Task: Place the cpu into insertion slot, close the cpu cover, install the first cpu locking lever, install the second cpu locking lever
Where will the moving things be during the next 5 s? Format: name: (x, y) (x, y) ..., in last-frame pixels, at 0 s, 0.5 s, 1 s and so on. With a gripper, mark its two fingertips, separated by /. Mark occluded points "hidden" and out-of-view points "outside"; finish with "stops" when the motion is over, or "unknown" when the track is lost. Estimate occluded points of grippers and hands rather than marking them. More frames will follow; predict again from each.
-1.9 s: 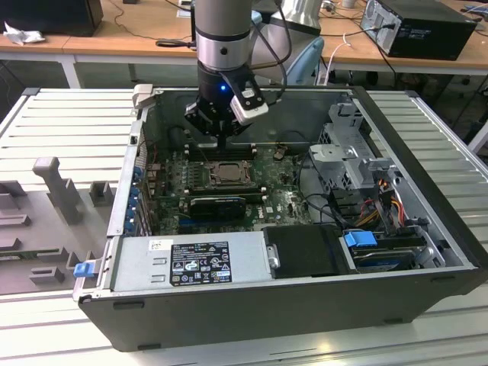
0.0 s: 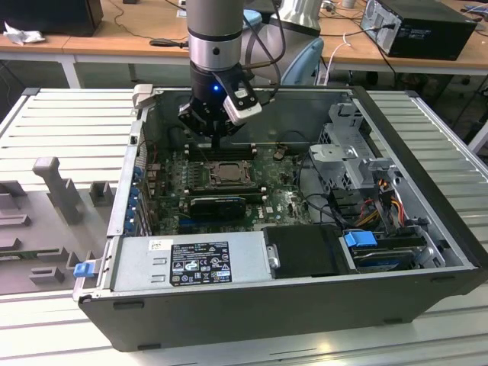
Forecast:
gripper: (216, 151)/(216, 151) (216, 151)/(216, 151) (215, 151)/(215, 151) (215, 151)/(214, 151) (214, 151)/(214, 151) (213, 151)/(213, 151) (208, 151)/(207, 151) (197, 151)/(197, 151) (188, 151)/(188, 151) (187, 146)/(187, 146) (188, 146)/(188, 146)

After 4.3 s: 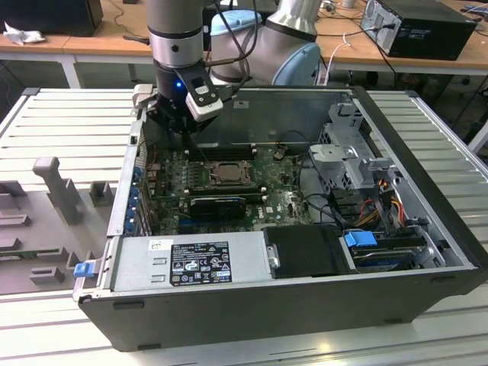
metal CPU locking lever: (201, 151) (201, 151) (202, 151) (204, 150) (206, 150) (207, 149) (208, 149) (208, 149) (209, 149) (209, 149) (216, 151)
gripper: (188, 148)/(188, 148) (187, 146)/(187, 146) (189, 146)/(189, 146) (195, 147)/(195, 147) (199, 147)/(199, 147) (202, 147)/(202, 147) (202, 147)/(202, 147) stops

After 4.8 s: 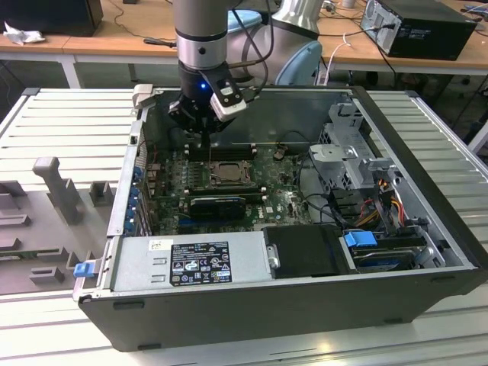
metal CPU locking lever: (210, 149) (226, 155) stops
gripper: (206, 147)/(206, 147) (207, 147)/(206, 147) (208, 147)/(208, 147) (210, 147)/(209, 147) (210, 147)/(210, 147) (211, 147)/(211, 147) (212, 147)/(211, 147) (212, 147)/(212, 147) (214, 147)/(213, 147) (222, 149)/(222, 149) (224, 151)/(224, 151)

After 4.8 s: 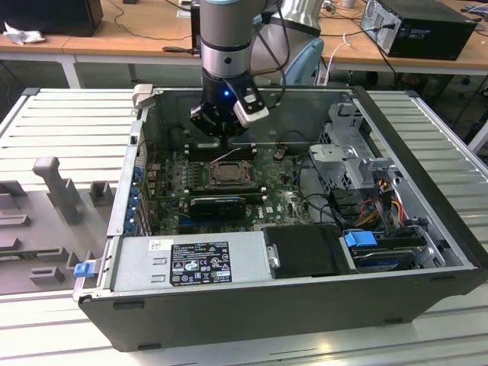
gripper: (224, 150)/(224, 150) (225, 151)/(225, 151) (229, 150)/(229, 150) (231, 151)/(231, 151) (232, 153)/(232, 153) (234, 154)/(234, 154) (235, 156)/(235, 156) stops

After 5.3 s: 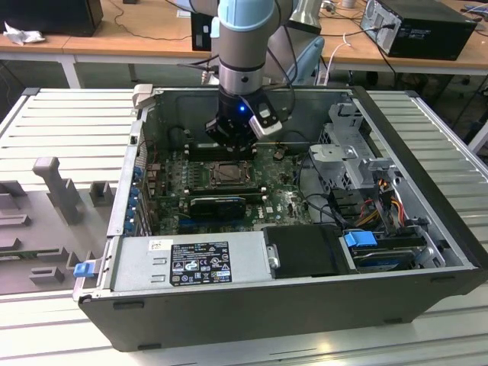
gripper: (236, 159)/(235, 159) (236, 159)/(235, 159) (235, 159)/(235, 159) (236, 157)/(235, 157) (234, 154)/(234, 154) (232, 152)/(232, 152) (232, 148)/(232, 148) (232, 150)/(232, 150) (233, 153)/(233, 153) (236, 155)/(235, 155) (236, 157)/(236, 157)

